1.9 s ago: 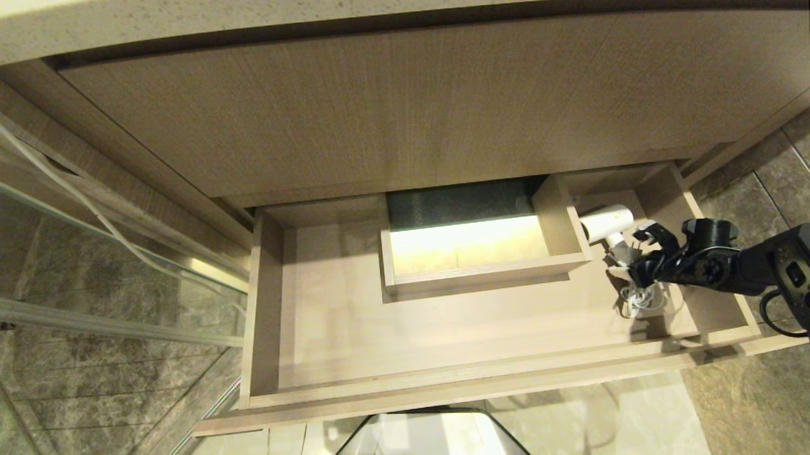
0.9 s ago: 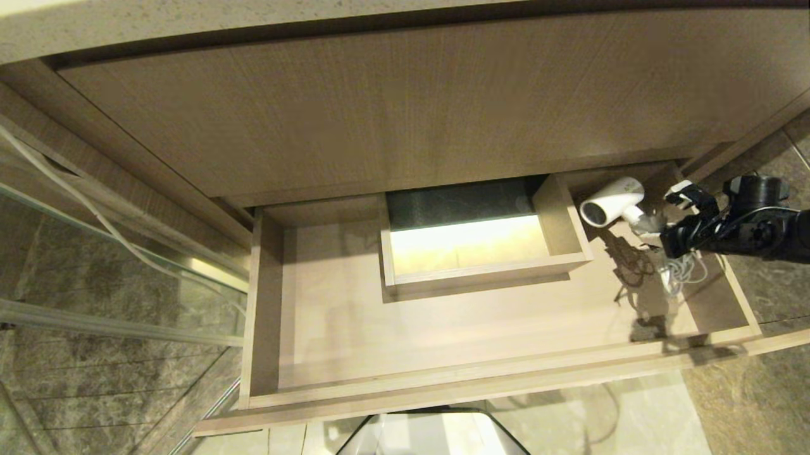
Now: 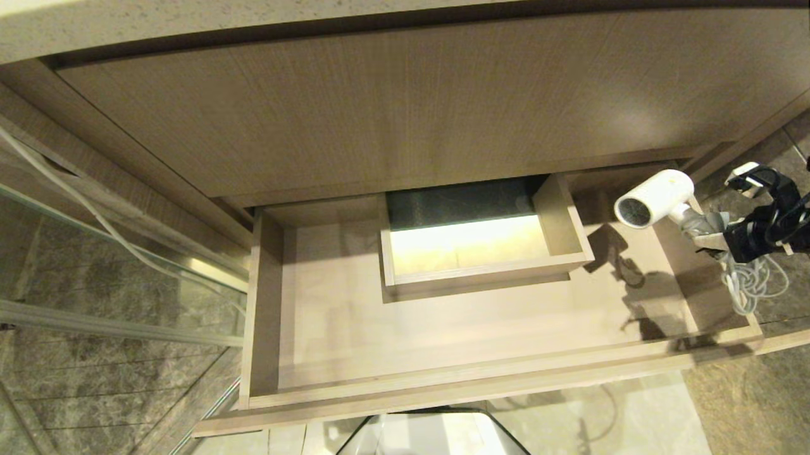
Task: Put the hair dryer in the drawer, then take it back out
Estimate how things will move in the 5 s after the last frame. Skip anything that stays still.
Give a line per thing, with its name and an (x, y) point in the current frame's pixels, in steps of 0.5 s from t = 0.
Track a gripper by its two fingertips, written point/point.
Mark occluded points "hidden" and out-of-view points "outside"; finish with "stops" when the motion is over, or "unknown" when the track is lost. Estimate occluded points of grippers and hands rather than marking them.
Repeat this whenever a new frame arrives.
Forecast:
white hair dryer: (685, 220) (729, 188) (760, 154) (766, 152) (766, 162) (763, 175) (769, 173) (765, 168) stops
light wooden drawer: (487, 300) (486, 295) (485, 287) (485, 287) (485, 287) (485, 287) (476, 287) (476, 295) (473, 298) (472, 312) (475, 338)
robot's right gripper: (699, 237)/(719, 226) (759, 228)/(788, 212) outside outside outside outside outside outside outside outside outside

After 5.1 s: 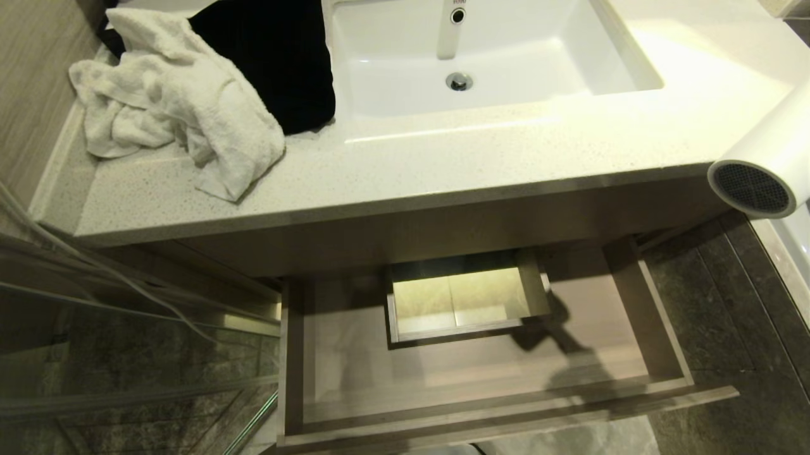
white hair dryer: (768, 161) (772, 113) (768, 97) (761, 89) (760, 90) (761, 89) (754, 79) (747, 68) (739, 57) (725, 35) (727, 18)
light wooden drawer: (476, 346) (478, 372) (478, 381) (478, 384) (478, 384) (478, 384) (478, 375) (477, 366) (476, 354) (474, 324) (472, 301)
robot's right gripper: outside outside outside (790, 134)/outside (755, 147)/(801, 119) (787, 134)/outside outside outside outside outside outside

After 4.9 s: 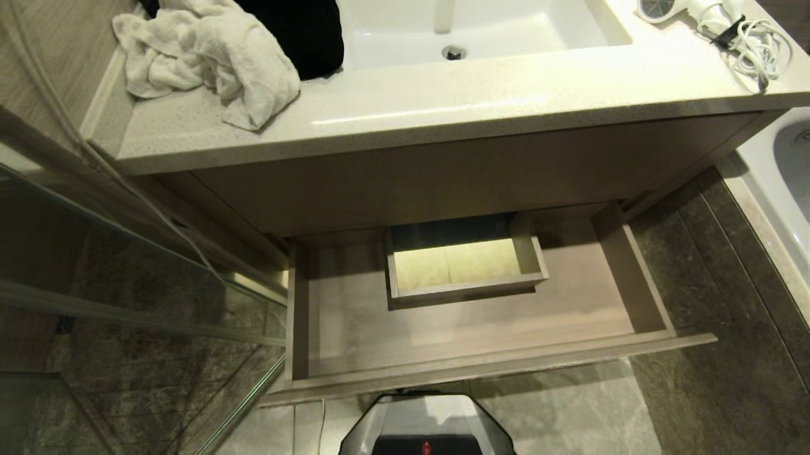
white hair dryer: (715, 19) (759, 15) (797, 10) hidden hidden hidden hidden hidden hidden hidden hidden
light wooden drawer: (472, 302) (474, 297) (476, 293) (482, 289) (489, 288) (491, 289) (492, 291) (490, 280) (483, 243) (476, 207) (473, 196)
robot's right gripper: outside outside (809, 353)/outside (794, 347)/(796, 346) (782, 332)/(784, 331) (767, 330)/(768, 329) (758, 374)/(759, 373) (731, 348)/(732, 348) (714, 266)/(715, 266) (716, 195)/(718, 194) (727, 207)/(728, 207)

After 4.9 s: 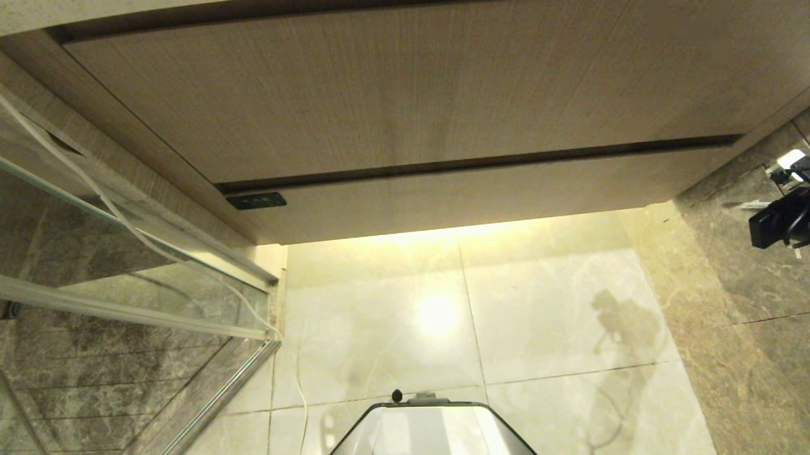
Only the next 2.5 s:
robot's right gripper: (724, 206)/(725, 205) (787, 200)/(788, 199) outside outside outside outside

